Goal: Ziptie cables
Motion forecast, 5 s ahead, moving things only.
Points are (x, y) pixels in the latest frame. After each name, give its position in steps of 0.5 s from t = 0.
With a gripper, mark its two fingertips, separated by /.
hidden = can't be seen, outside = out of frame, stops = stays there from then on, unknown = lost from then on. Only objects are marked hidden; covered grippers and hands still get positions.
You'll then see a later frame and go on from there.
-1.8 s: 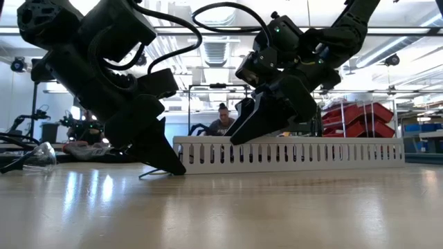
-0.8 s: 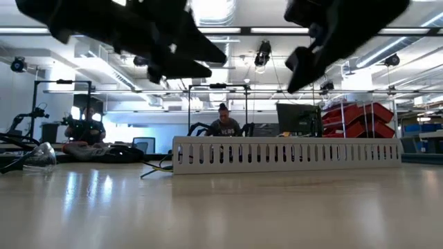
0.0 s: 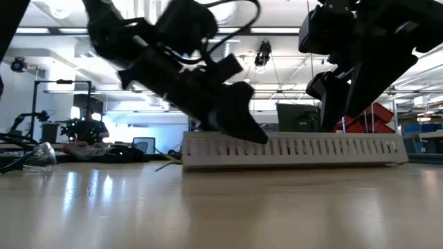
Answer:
white slotted cable duct with wires: (293, 150) (324, 148) (324, 154) (304, 153) (286, 141) (269, 127) (294, 150) (299, 155) (295, 151) (289, 132) (282, 91)
left gripper: (267, 141)/(244, 143) (286, 146)/(260, 147) (288, 152)/(262, 153) (279, 156)/(257, 152) (252, 142)/(241, 128) (223, 124)/(223, 101) (254, 158)/(241, 150) (248, 175)/(234, 167) (234, 173)/(222, 158) (222, 147)/(215, 125) (212, 89)/(213, 61)
right gripper: (351, 118)/(325, 136) (367, 123)/(338, 133) (374, 126)/(342, 133) (359, 102)/(335, 103) (354, 77)/(336, 78) (352, 53)/(339, 55) (352, 54)/(337, 55) (356, 63)/(339, 65) stops

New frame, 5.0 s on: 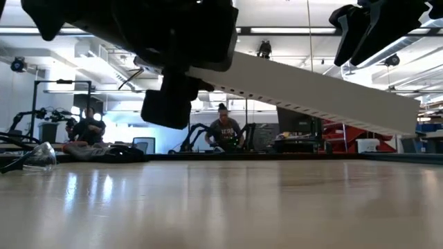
white slotted cable duct with wires: (282, 91) (288, 114) (294, 137) (299, 156) stops
left gripper: (212, 89)/(213, 61) (210, 102)/(209, 84) (207, 116)/(204, 107) (199, 135)/(194, 133) (165, 176)/(160, 172) (132, 118)/(128, 116) (139, 31)/(140, 4) (123, 11)/(126, 18) (118, 24)/(121, 43) (120, 53)/(121, 69) (117, 55)/(118, 70)
right gripper: (354, 64)/(337, 65) (346, 66)/(330, 68) (339, 68)/(323, 70) (338, 72)/(323, 77) (368, 83)/(347, 100) (365, 88)/(345, 65) outside (361, 9)/(364, 10) (356, 25)/(360, 27) (351, 45)/(354, 47) (352, 37)/(355, 39)

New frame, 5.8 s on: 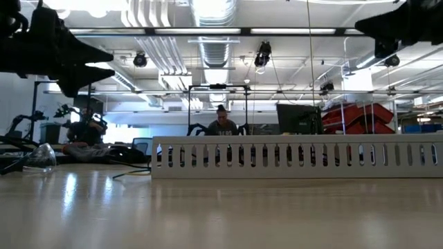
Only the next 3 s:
left gripper: (113, 57)/(115, 73) (114, 56)/(117, 72) (116, 66)/(119, 80) (117, 74)/(120, 85) (118, 80)/(120, 91) (119, 84)/(120, 93) (119, 88)/(120, 96)
right gripper: (354, 24)/(358, 27) (347, 41)/(351, 44) (346, 55)/(349, 57) (346, 55)/(349, 57) (347, 55)/(350, 57) (347, 57)/(350, 59) (347, 58)/(350, 61)

